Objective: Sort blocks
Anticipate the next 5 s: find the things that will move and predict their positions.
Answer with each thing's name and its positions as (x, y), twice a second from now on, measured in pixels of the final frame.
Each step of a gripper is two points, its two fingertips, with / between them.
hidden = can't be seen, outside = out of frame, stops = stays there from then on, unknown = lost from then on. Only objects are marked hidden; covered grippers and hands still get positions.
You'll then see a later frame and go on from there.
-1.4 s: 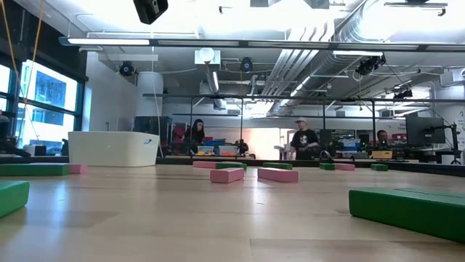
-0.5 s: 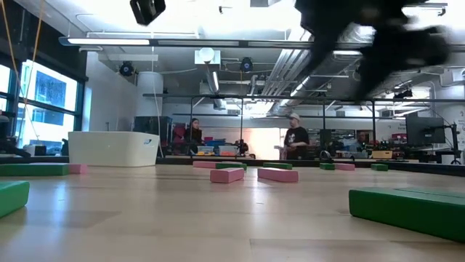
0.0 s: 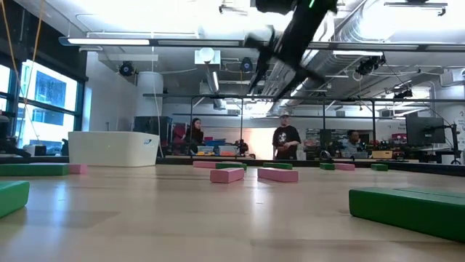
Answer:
robot's right gripper: (256, 93)/(273, 101) (273, 148)/(286, 151) (277, 165)/(288, 167) (291, 160)/(292, 160) (300, 87)/(301, 88) outside outside outside outside (357, 103)/(371, 102) (379, 148)/(379, 148)

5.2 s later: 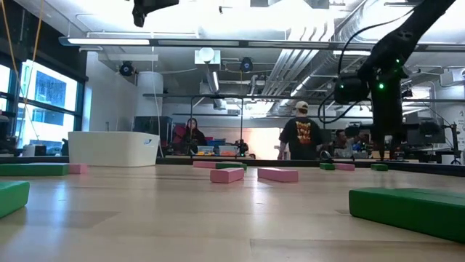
green block: (379, 167) (379, 167) (375, 168) (367, 171) (359, 174) (359, 174) (359, 174) (382, 125) (400, 87) hidden hidden
robot's left gripper: (180, 3)/outside (180, 3)/outside (180, 3)/outside (177, 11)/outside (176, 6)/outside (177, 6)/outside (177, 6)/outside (177, 6)/outside outside outside outside
robot's right gripper: (389, 157)/(390, 157) (385, 159)/(385, 159) (375, 166)/(375, 166) (371, 172)/(371, 172) (330, 122)/(330, 122) (334, 127)/(346, 130) (340, 172)/(356, 171) (350, 177)/(352, 177) (410, 74)/(410, 74) outside outside

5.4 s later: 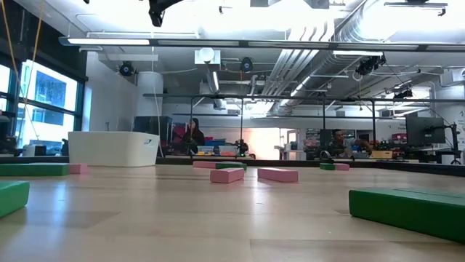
green block: (327, 167) (327, 167) (325, 167) (319, 167) (351, 172) (383, 177) (389, 178) (389, 178) (386, 178) hidden hidden
robot's left gripper: outside outside (193, 3)/outside (192, 6)/outside (192, 6)/outside (193, 6)/outside (193, 6)/outside outside outside outside outside
robot's right gripper: outside (336, 107)/(340, 109) (330, 161)/(330, 161) (324, 162)/(324, 162) (336, 175)/(336, 175) (366, 149)/(366, 149) (376, 131)/(382, 133) (373, 158)/(401, 160) (366, 187)/(392, 186) (367, 132)/(368, 133) outside

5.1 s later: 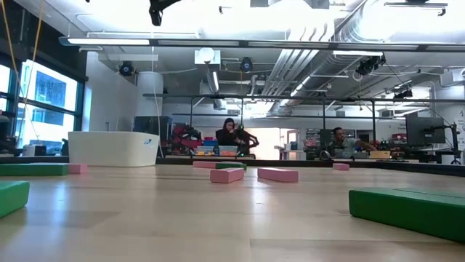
green block: (231, 167) (231, 167) (231, 167) (231, 167) (231, 167) (231, 167) (225, 168) (209, 172) (193, 176) (186, 177) (182, 178)
robot's left gripper: outside outside (209, 13)/outside (217, 113)/(220, 109) (231, 132)/(231, 131) (234, 147)/(234, 147) (232, 161)/(232, 161) (187, 176)/(187, 176) (181, 177)/(181, 177) (197, 97)/(197, 97) (205, 126)/(191, 121)
robot's right gripper: outside outside outside (335, 21)/(349, 39) (320, 42)/(333, 53) (313, 45)/(326, 56) (309, 48)/(322, 59) (302, 49)/(314, 61) (300, 38)/(314, 53) (296, 30)/(307, 46) (299, 8)/(310, 29)

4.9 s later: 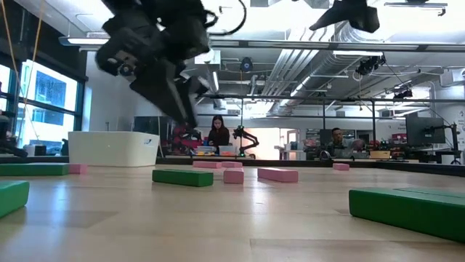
green block: (182, 178) (183, 178) (188, 170) (200, 130) (212, 90) (222, 58) (222, 61) (252, 59) hidden hidden hidden
robot's left gripper: (195, 123)/(184, 120) (183, 172)/(153, 166) (179, 184)/(174, 184) (194, 83)/(193, 82) (214, 72)/(214, 70) (218, 63)/(218, 62) (217, 66)/(217, 65) (186, 62)/(180, 55) (180, 48)/(181, 27) (193, 43)/(194, 17) (193, 41)/(192, 15)
robot's right gripper: (298, 11)/(309, 31) (301, 4)/(313, 25) (302, 5)/(313, 26) (283, 30)/(298, 48) (222, 61)/(237, 80) (217, 54)/(230, 75) (225, 66)/(226, 68) (243, 65)/(243, 65) outside outside outside

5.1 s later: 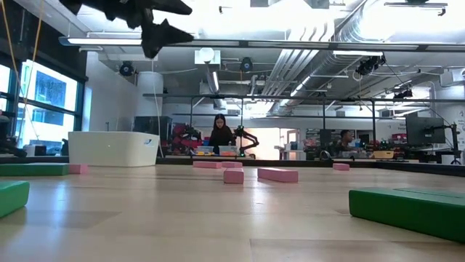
green block: (33, 170) (33, 170) (33, 170) (33, 170) (33, 170) (178, 66) (239, 63) (246, 68) (247, 68) (264, 61) hidden
robot's left gripper: (193, 37)/(191, 13) (130, 92)/(122, 81) (55, 143)/(43, 142) (30, 167)/(11, 171) (17, 173)/(12, 174) (175, 74)/(173, 70) (233, 71)/(233, 69) (241, 75)/(241, 74) (242, 75)/(242, 73) (222, 69)/(218, 65) (197, 71)/(197, 57)
robot's right gripper: outside outside outside (420, 11)/(438, 36) (419, 11)/(437, 36) (318, 14)/(336, 35) (262, 52)/(277, 70) (251, 56)/(265, 73) (256, 65)/(257, 67) (275, 58)/(276, 59) (417, 13)/(417, 14)

